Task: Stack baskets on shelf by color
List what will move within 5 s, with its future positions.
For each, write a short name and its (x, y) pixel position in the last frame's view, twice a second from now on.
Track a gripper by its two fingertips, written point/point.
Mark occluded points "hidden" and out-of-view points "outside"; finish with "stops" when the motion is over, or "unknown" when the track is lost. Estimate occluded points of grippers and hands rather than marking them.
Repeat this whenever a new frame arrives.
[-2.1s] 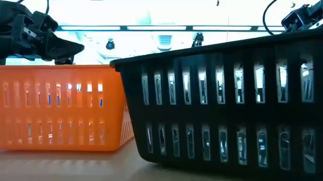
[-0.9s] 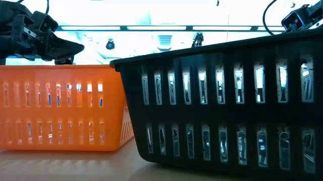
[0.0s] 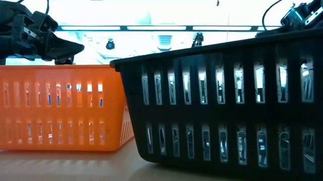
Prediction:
black plastic basket: (227, 103) (227, 103) (227, 103) (227, 103) (230, 106) (217, 98) (177, 64) (170, 85) (164, 95) (167, 95) (169, 96)
robot's right gripper: (257, 57)/(257, 57) (261, 44)/(260, 44) (279, 24)/(266, 42) outside (223, 129)/(207, 114) (218, 105)/(218, 104) (176, 73)/(176, 73) (169, 88)/(169, 88) (163, 95)/(163, 95) (166, 94)/(167, 92) (171, 94)/(171, 94)

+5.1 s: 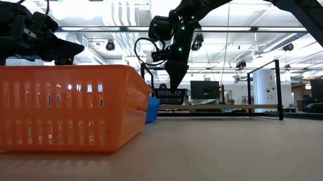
blue plastic basket: (137, 109) (137, 109) (137, 109) (137, 109) (137, 109) (137, 109) (166, 97) (195, 84) (218, 76) (216, 84) (213, 93)
robot's right gripper: (172, 95)/(172, 95) (173, 95)/(173, 95) (172, 95)/(172, 95) (171, 76)/(172, 75) (137, 65)/(140, 67) (106, 90)/(113, 92) (117, 105)/(117, 105) (191, 74)/(191, 74) (219, 84)/(219, 84) (215, 98)/(215, 98) (214, 98)/(214, 98)

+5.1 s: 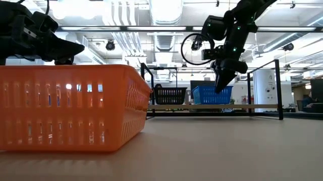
orange plastic basket: (68, 107) (68, 107) (68, 107) (68, 107) (68, 107) (153, 79) (220, 57) (246, 57) (245, 76) (247, 90) (248, 93)
robot's right gripper: (214, 98)/(214, 98) (201, 74)/(201, 74) (168, 14)/(166, 20) outside/(93, 17) (28, 99)/(55, 99) (136, 87)/(136, 87) (238, 64)/(238, 63) (253, 64)/(253, 64) (248, 83)/(248, 83) (249, 96)/(249, 96) (250, 98)/(250, 98)

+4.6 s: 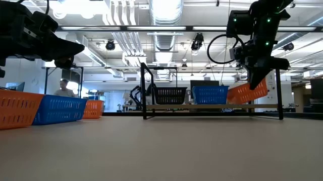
robot's right gripper: (250, 98)/(249, 98) (250, 98)/(250, 98) (250, 98)/(249, 97) (241, 95)/(241, 94) (241, 95)/(241, 95) (247, 98)/(246, 97) (248, 98)/(247, 97) (249, 98)/(249, 98) (251, 98)/(251, 98) (250, 95)/(248, 93) (222, 77)/(223, 78)

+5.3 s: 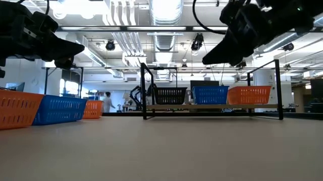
orange plastic basket: (88, 110) (88, 110) (88, 110) (88, 110) (88, 110) (88, 110) (88, 110) (88, 110) (88, 110) (88, 110) (92, 87)
robot's left gripper: (83, 53)/(83, 53) (83, 53)/(83, 53) (80, 6)/(80, 6) (112, 43)/(112, 43) (105, 67)/(105, 67) (68, 56)/(68, 56) (14, 56)/(14, 56) (75, 71)/(75, 71) (90, 89)/(90, 91) (92, 98)/(93, 102) (100, 109)/(100, 109)
robot's right gripper: (202, 67)/(201, 68) (208, 66)/(208, 66) (226, 68)/(226, 68) (215, 100)/(215, 99) (212, 99)/(213, 99) (221, 96)/(221, 96) (221, 90)/(221, 90) (219, 85)/(219, 85) (219, 85)/(220, 85) (240, 47)/(239, 48) (281, 14)/(280, 15)

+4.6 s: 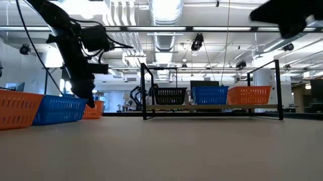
orange plastic basket: (88, 110) (93, 81) (98, 53) (130, 44) (185, 82) (219, 106) (227, 109) (227, 109) (228, 109) (238, 78) (248, 50)
robot's left gripper: (94, 101)/(94, 105) (101, 107)/(101, 107) (109, 58)/(109, 58) (139, 16)/(139, 16) (223, 79)/(223, 79) (247, 80)/(250, 78) (185, 17)/(181, 2) (152, 32)/(150, 15) (162, 44)/(160, 27) (181, 51)/(180, 34) (181, 52)/(180, 35)
robot's right gripper: (253, 28)/(253, 29) (286, 8)/(284, 10) outside outside (290, 2)/(289, 4) (290, 15)/(289, 17) (267, 56)/(266, 57) (217, 57)/(216, 64) (207, 100)/(209, 98) (210, 116)/(210, 115) (250, 44)/(250, 44)

